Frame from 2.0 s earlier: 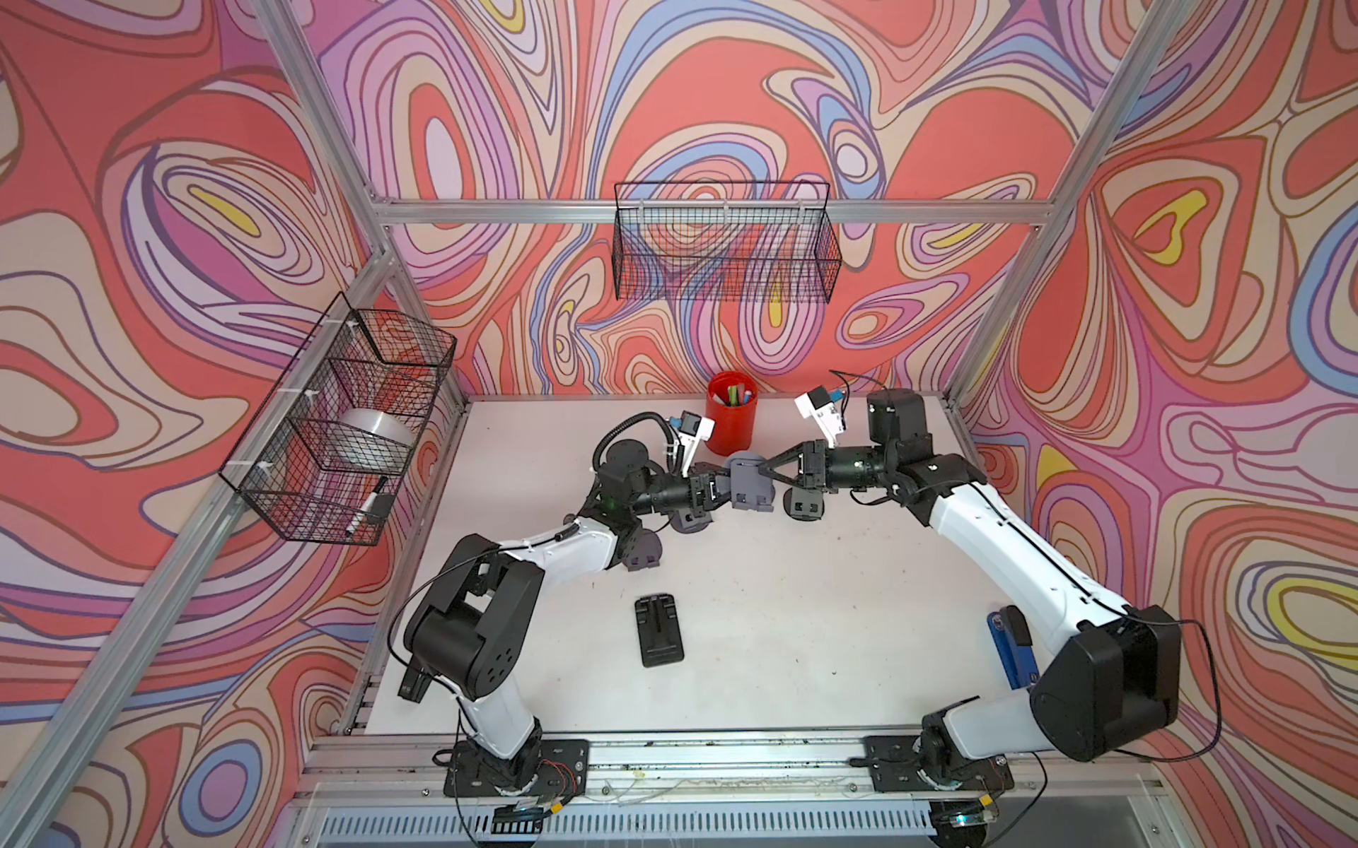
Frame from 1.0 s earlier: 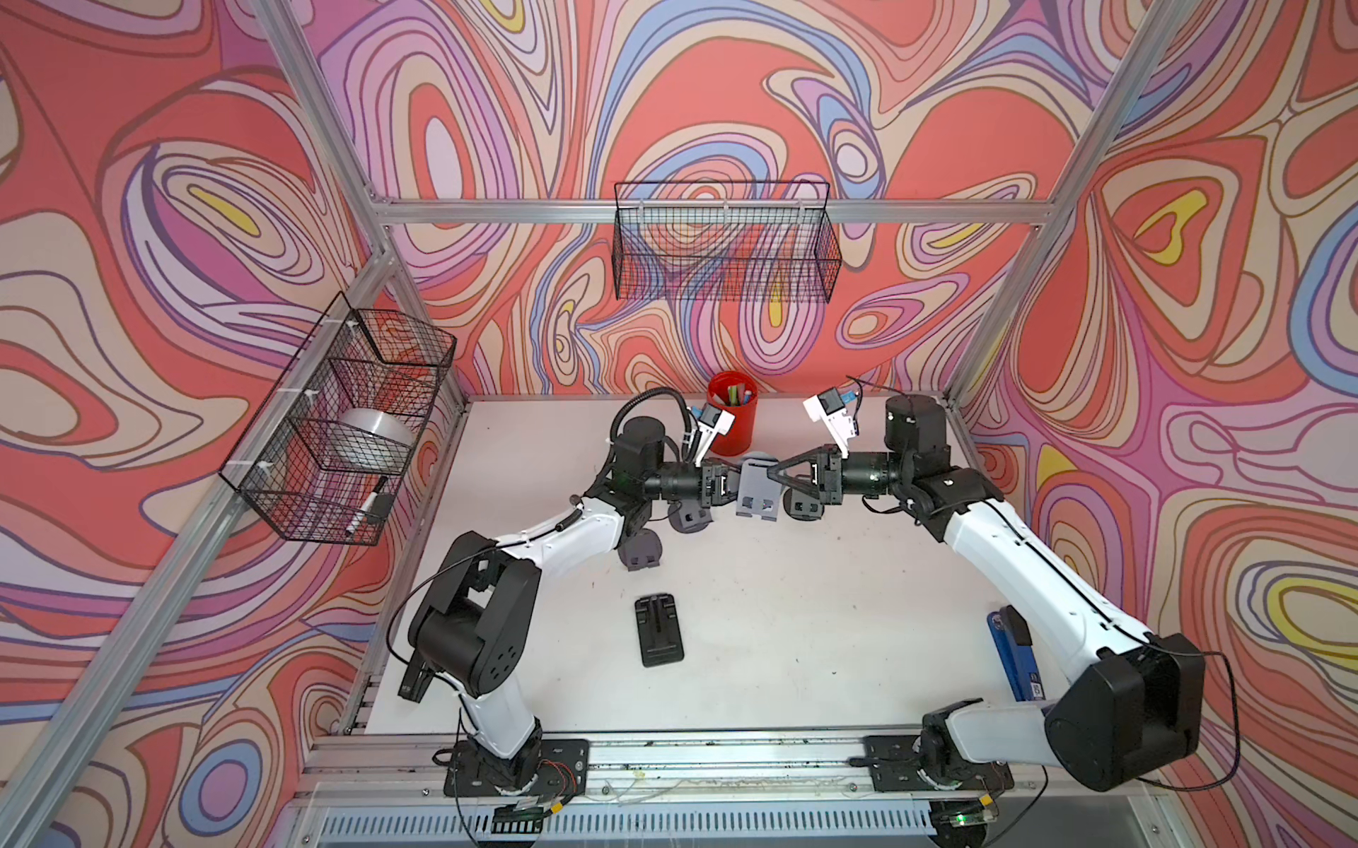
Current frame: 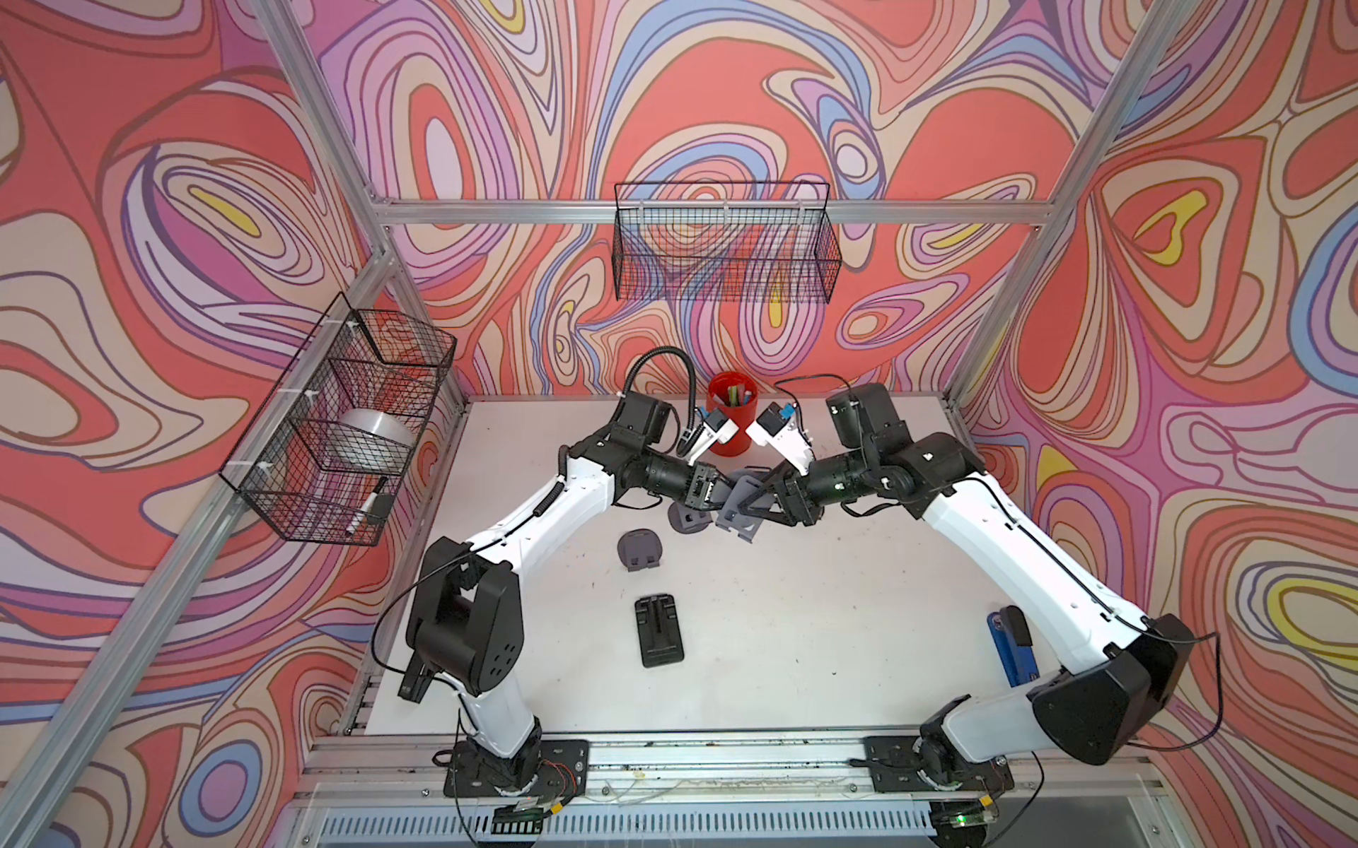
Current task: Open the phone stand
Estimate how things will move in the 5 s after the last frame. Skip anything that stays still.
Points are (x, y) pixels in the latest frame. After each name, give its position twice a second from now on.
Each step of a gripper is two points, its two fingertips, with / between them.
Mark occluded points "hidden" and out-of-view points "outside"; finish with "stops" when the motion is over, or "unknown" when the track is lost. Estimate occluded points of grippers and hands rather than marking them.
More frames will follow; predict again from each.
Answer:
grey phone stand: (736, 502) (732, 515) (732, 515) (728, 524) (795, 550) (819, 542) (819, 550) stops
robot's left gripper: (748, 502)/(748, 502) (743, 514)/(744, 515) (741, 515)/(742, 515) (735, 525)/(736, 525) (792, 551)/(793, 551) (817, 536)/(818, 536) (816, 551)/(817, 550) (811, 556)/(819, 555) (795, 559)/(808, 558) (772, 545)/(792, 545) (655, 518)/(709, 520)
robot's right gripper: (739, 509)/(747, 497) (733, 518)/(734, 516) (733, 521)/(733, 520) (730, 527)/(749, 501) (790, 482)/(822, 467) (813, 479)/(847, 469) (813, 486)/(846, 475) (810, 487)/(842, 477) (808, 493)/(840, 485) (813, 505)/(843, 504) (742, 553)/(778, 554)

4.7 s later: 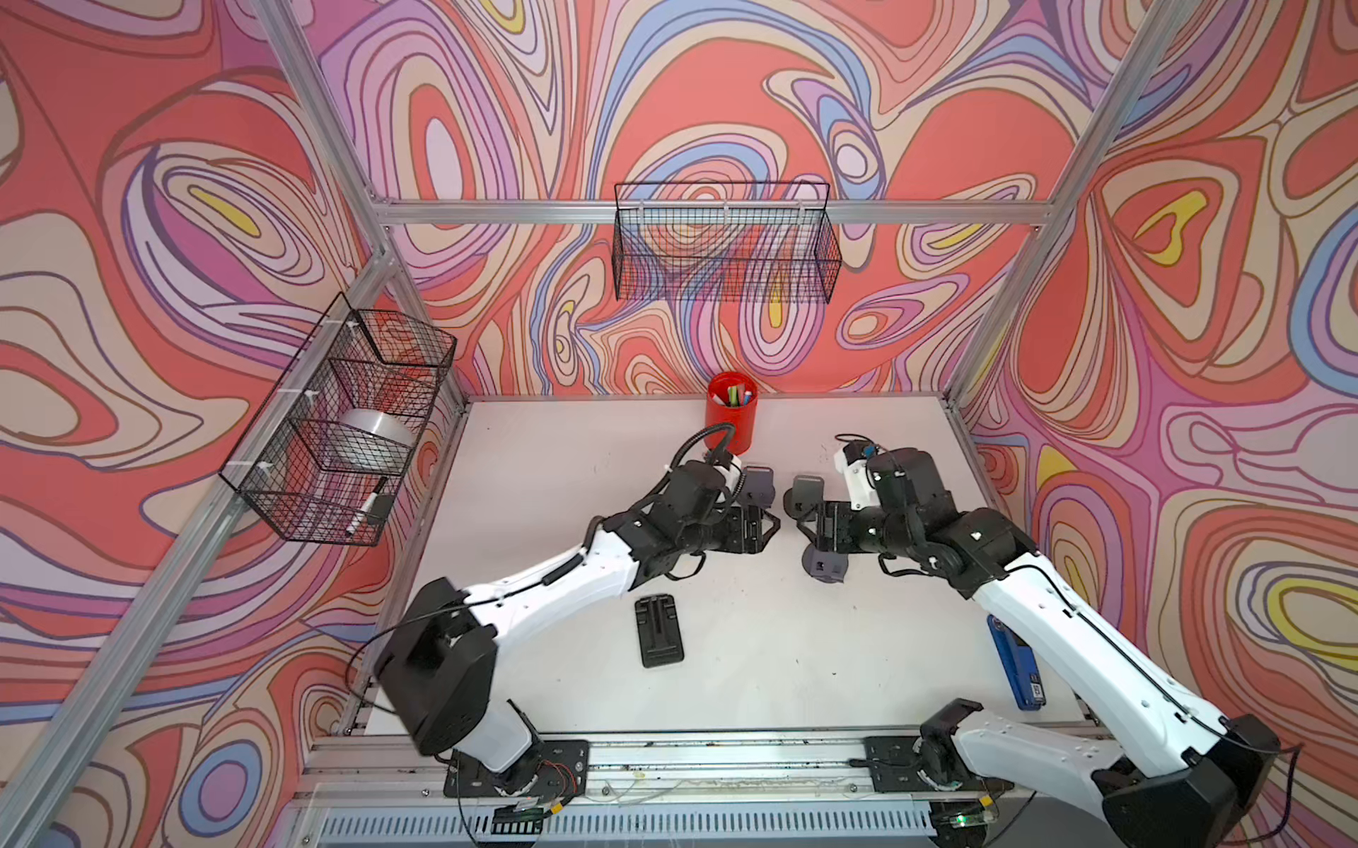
grey phone stand: hidden (639, 549) (639, 549) (639, 549) (639, 549) (640, 550) (651, 544) (672, 522) (680, 510) stops
robot's left gripper: (737, 521)/(775, 523) (597, 528)/(653, 522) (552, 557)/(606, 542) (551, 564)/(605, 551) (549, 568)/(603, 555) (552, 574)/(606, 561) (569, 572)/(617, 558) (620, 567)/(644, 556) (658, 567)/(679, 560) (665, 549)/(684, 543) (672, 538)/(686, 534)
robot's right gripper: (798, 522)/(830, 522) (705, 563)/(742, 564) (638, 547)/(678, 546) (617, 545)/(659, 541) (628, 552)/(665, 547) (629, 551)/(657, 547) (644, 553)/(674, 550) (660, 535)/(691, 533) (672, 513)/(702, 515) stops

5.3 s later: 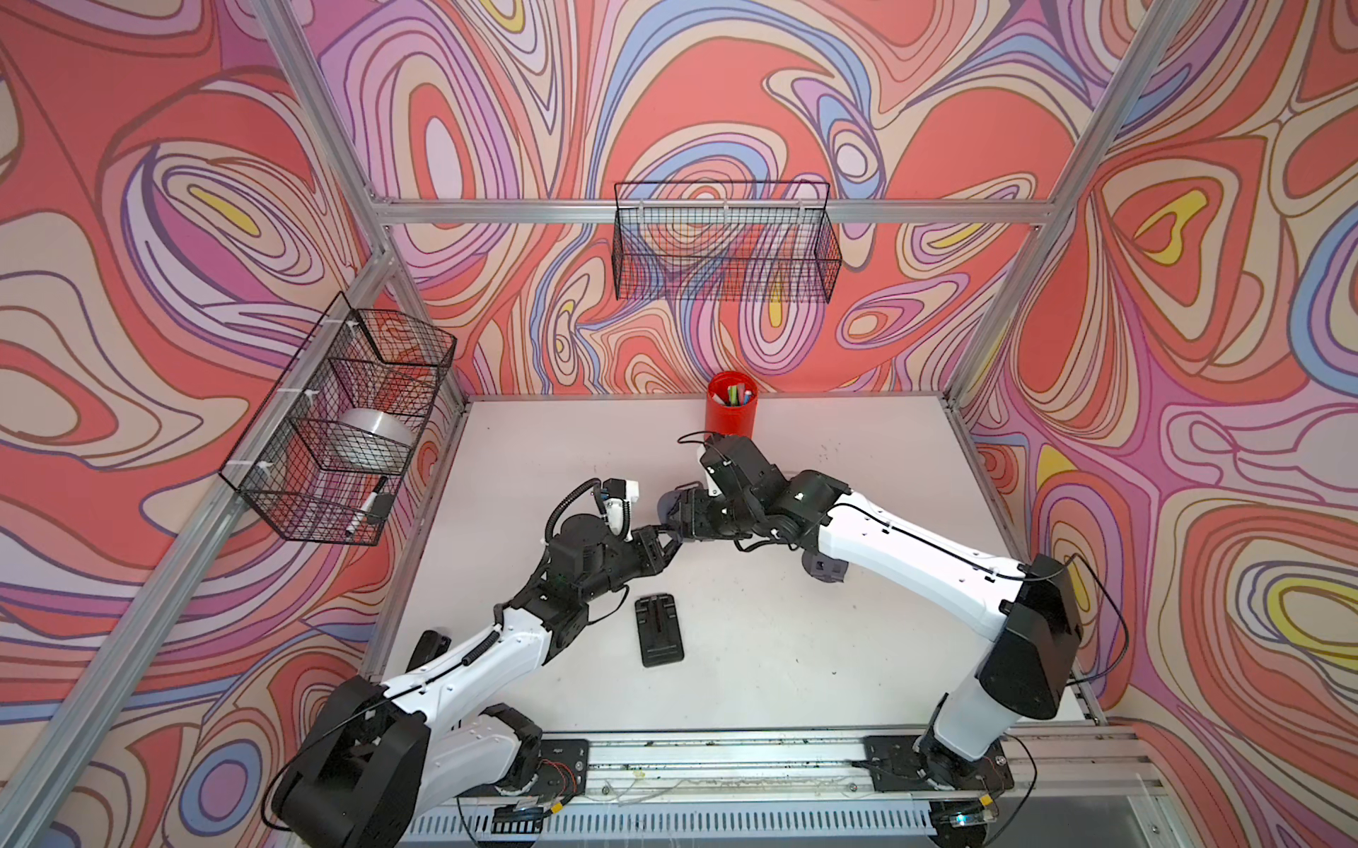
grey phone stand: (679, 509) (684, 506) (692, 505) (692, 507) (692, 506) (692, 505) (694, 503) (698, 501) (702, 498) (725, 491) (743, 483)
robot's left gripper: (681, 530)/(685, 530) (687, 526)/(687, 526) (686, 526)/(690, 528) (676, 529)/(691, 532) (684, 524)/(699, 527) (690, 516)/(702, 518) (693, 510)/(697, 511) (697, 507)/(698, 508) (708, 497)/(709, 498) (733, 486)/(733, 486) (748, 482)/(749, 483)
robot's right gripper: (670, 518)/(699, 520) (677, 512)/(706, 514) (690, 511)/(719, 512) (693, 515)/(722, 515) (691, 512)/(719, 513) (687, 513)/(715, 513) (686, 513)/(714, 514) (678, 512)/(716, 513) (704, 494)/(742, 492) (759, 467)/(768, 468) (751, 467)/(758, 468)

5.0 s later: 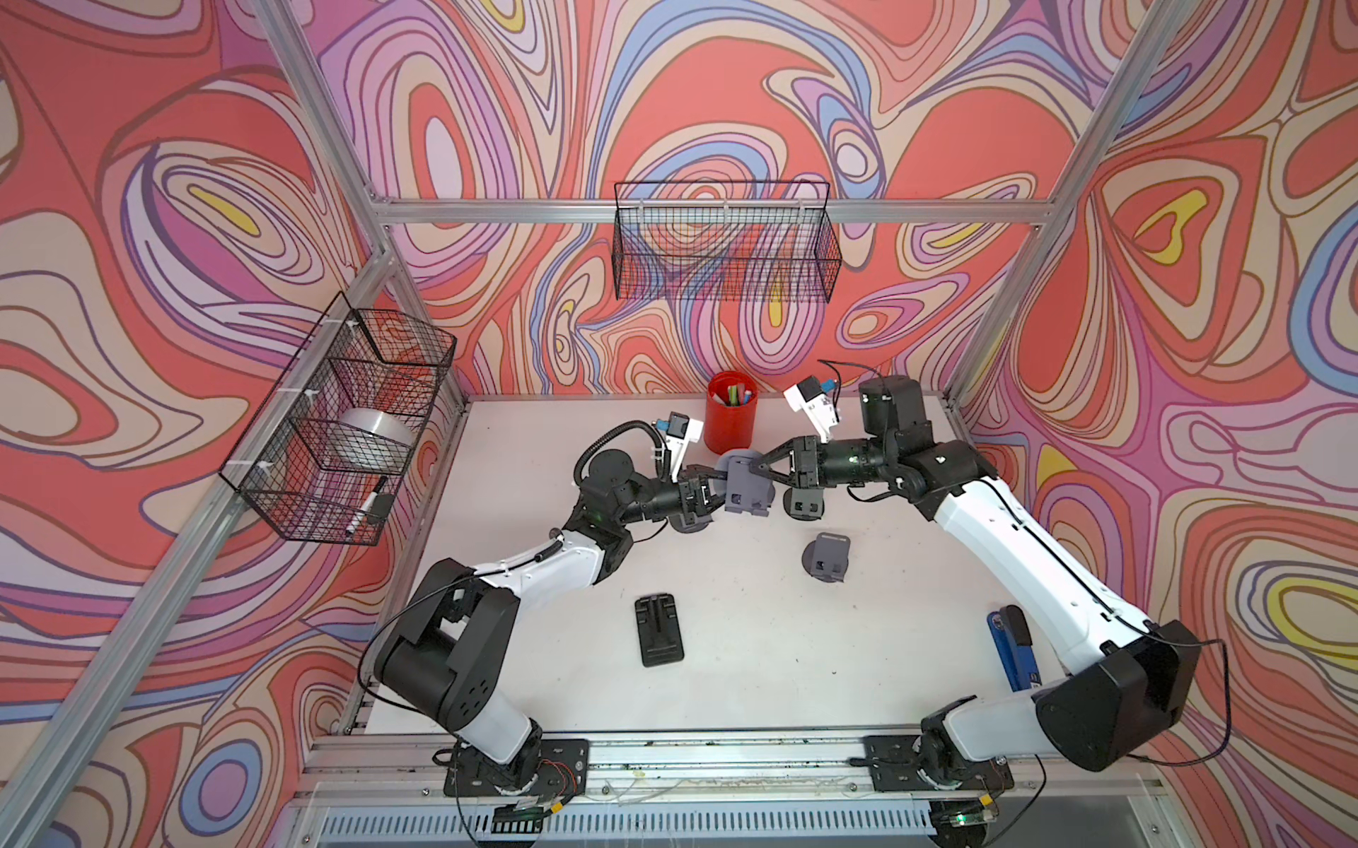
grey phone stand: (743, 483) (743, 485) (743, 495) (741, 500) (736, 501) (732, 502) (731, 504) (730, 506) (714, 503) (689, 497) (663, 491)
robot's left gripper: (748, 482)/(749, 483) (751, 485)/(751, 485) (749, 493)/(750, 494) (747, 501)/(748, 501) (739, 500)/(740, 500) (741, 503)/(741, 503) (741, 508)/(741, 508) (740, 510)/(741, 510) (733, 508)/(734, 508) (671, 488)/(672, 488) (655, 490)/(655, 489)
robot's right gripper: (751, 467)/(758, 468) (755, 470)/(758, 470) (758, 478)/(759, 477) (761, 487)/(761, 486) (746, 489)/(751, 484) (736, 497)/(739, 494) (734, 507)/(735, 506) (735, 511)/(736, 510) (724, 508)/(741, 482) (742, 470)/(768, 451) (739, 471)/(761, 457)

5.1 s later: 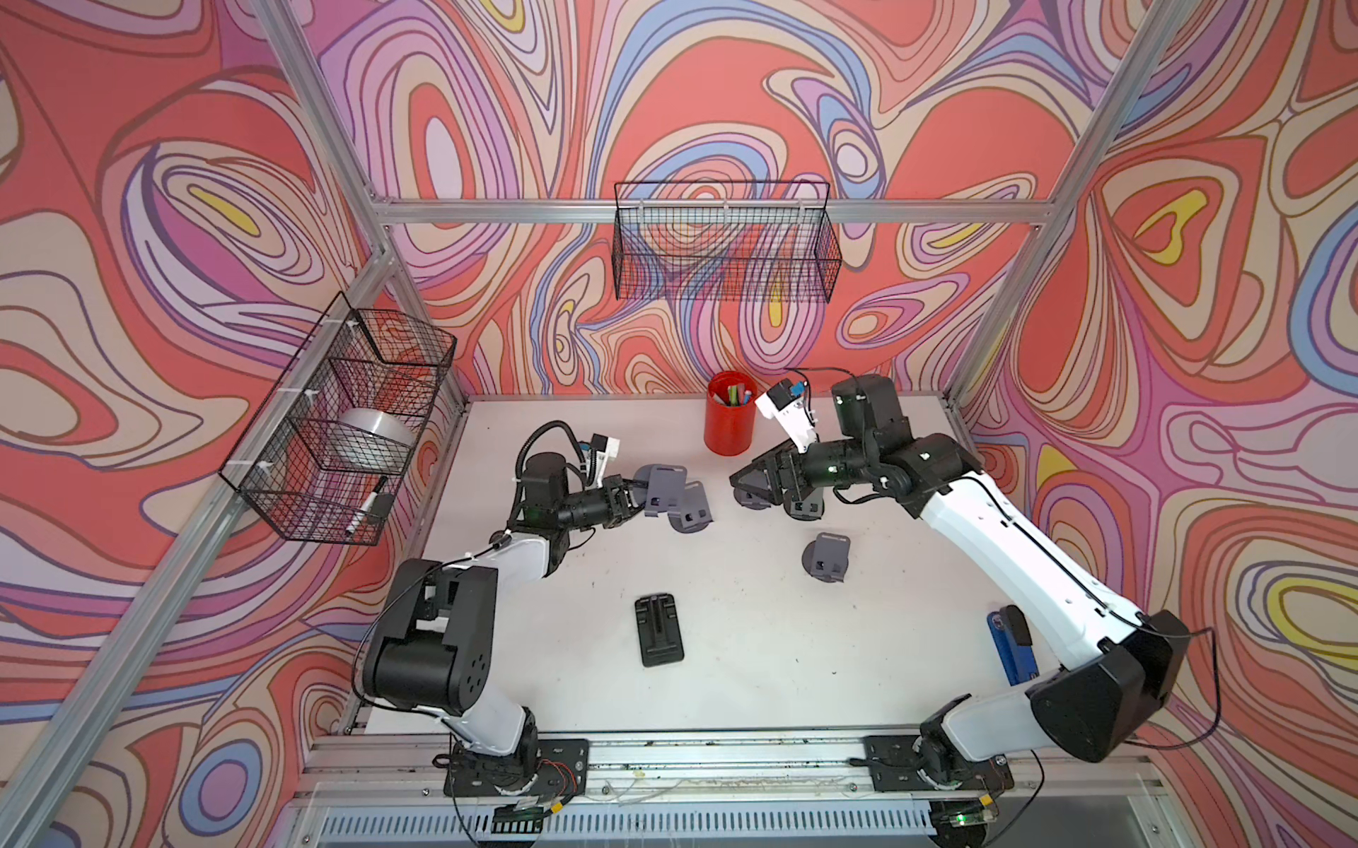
grey phone stand: (658, 490) (692, 500) (712, 510) (710, 519) (705, 523) (697, 522) (667, 510) (639, 504) (631, 506) (633, 510) (643, 511)
robot's left gripper: (663, 493)/(663, 493) (713, 507)/(714, 507) (724, 510)/(724, 510) (722, 522)/(723, 522) (721, 526)/(721, 526) (717, 530)/(718, 530) (668, 511)/(669, 511) (631, 491)/(631, 490) (632, 509)/(632, 508) (628, 515)/(629, 514) (619, 522)/(630, 514)
robot's right gripper: (733, 480)/(753, 466) (725, 503)/(739, 487) (718, 517)/(720, 514) (715, 532)/(716, 531) (719, 538)/(719, 537) (719, 539)/(730, 521) (728, 497)/(753, 475) (742, 481)/(768, 465) (750, 487)/(776, 472) stops

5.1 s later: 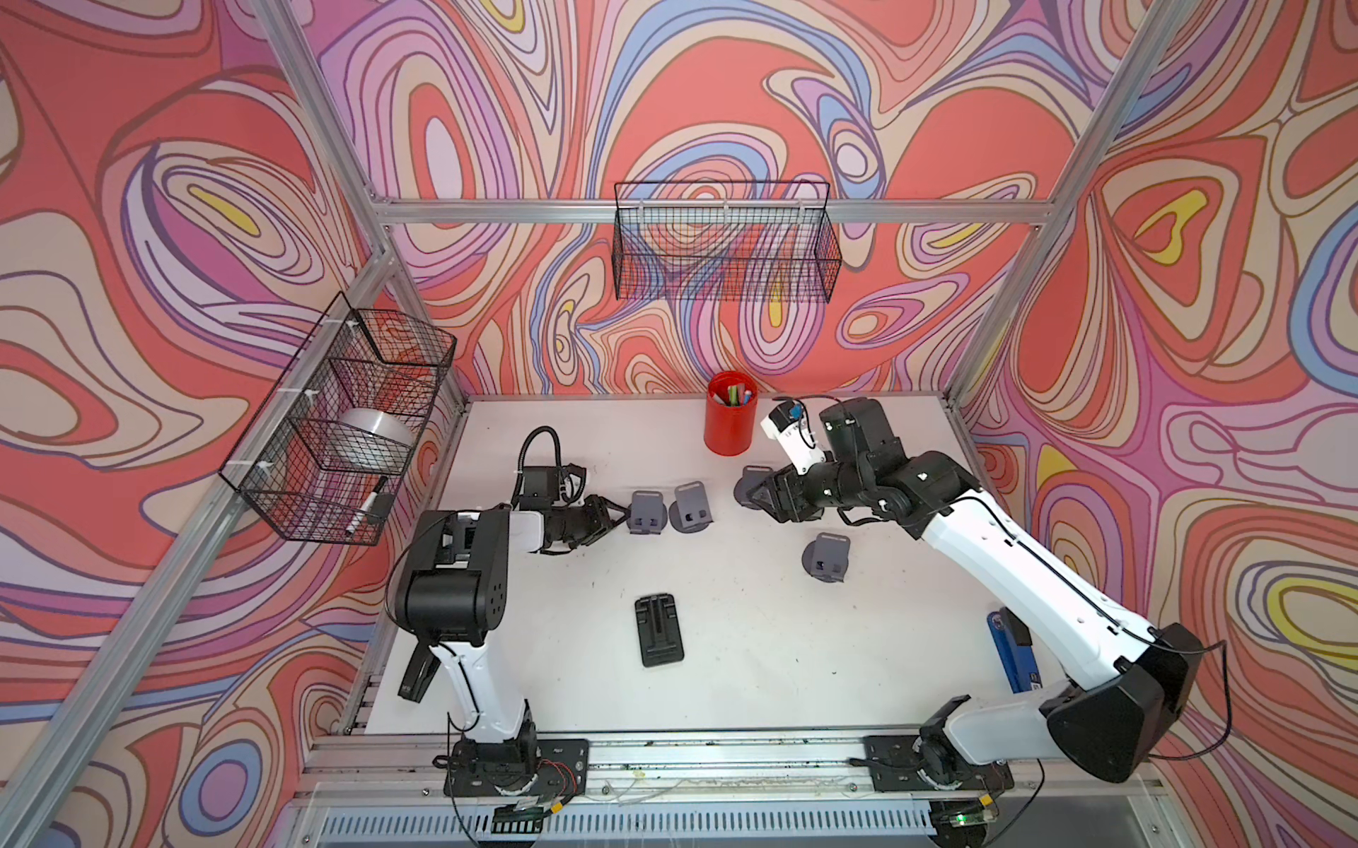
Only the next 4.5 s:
robot's left gripper: (617, 523)/(628, 515) (604, 516)/(616, 509) (607, 521)/(616, 516) (615, 515)/(626, 508) (580, 521)/(604, 509) (547, 536)/(575, 520) (550, 547)/(577, 530) (551, 548)/(579, 531) (546, 552)/(575, 535) (568, 566)/(592, 549)
robot's right gripper: (749, 495)/(775, 481) (748, 499)/(772, 491) (739, 518)/(757, 518) (713, 542)/(742, 545) (653, 602)/(693, 601) (642, 630)/(686, 624) (643, 632)/(682, 626) (651, 627)/(669, 624) (653, 625)/(665, 623) (670, 616)/(683, 614)

